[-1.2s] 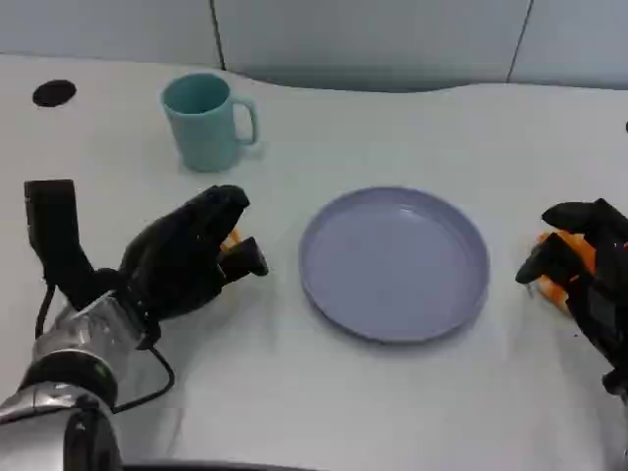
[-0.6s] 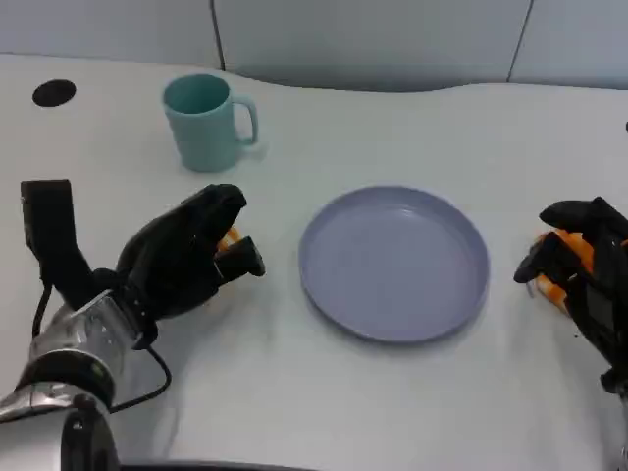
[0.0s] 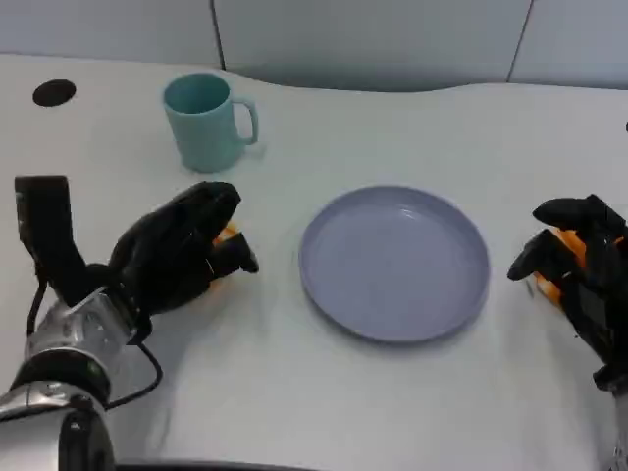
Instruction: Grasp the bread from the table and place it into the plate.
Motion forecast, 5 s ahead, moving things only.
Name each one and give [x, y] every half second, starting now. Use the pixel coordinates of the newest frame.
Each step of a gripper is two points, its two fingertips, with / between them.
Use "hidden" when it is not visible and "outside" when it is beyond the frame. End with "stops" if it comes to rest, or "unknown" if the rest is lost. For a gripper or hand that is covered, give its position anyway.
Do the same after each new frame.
orange striped bread: [188, 255] [188, 255] [188, 255] [188, 255] [188, 252] [189, 250] [188, 252] [183, 255] [179, 258] [184, 244] [200, 183]
left gripper: [254, 266]/[235, 197] [269, 143]/[255, 64] [250, 181]/[245, 97] [231, 223]/[228, 135] [217, 260]/[209, 182] [218, 271]/[208, 201] [219, 270]/[211, 200] [210, 269]/[210, 195] [201, 268]/[209, 190] [203, 261]/[220, 187] [217, 207]/[237, 135]
right gripper: [511, 275]/[536, 212] [511, 275]/[536, 212] [517, 273]/[542, 211] [520, 272]/[546, 210] [520, 272]/[546, 210] [521, 269]/[547, 208] stops

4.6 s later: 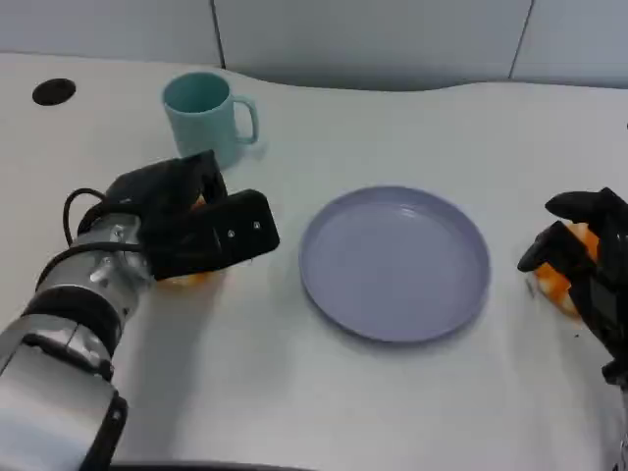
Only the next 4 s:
orange striped bread: [185, 241] [204, 169] [286, 132] [371, 168] [376, 204] [381, 240] [383, 254] stops
left gripper: [203, 260]/[222, 186] [221, 194]/[241, 122] [290, 167]/[317, 104] [371, 203]/[408, 149] [348, 194]/[356, 139] [325, 185]/[304, 129] [304, 201]/[273, 143] [283, 233]/[254, 174] [263, 265]/[235, 204]

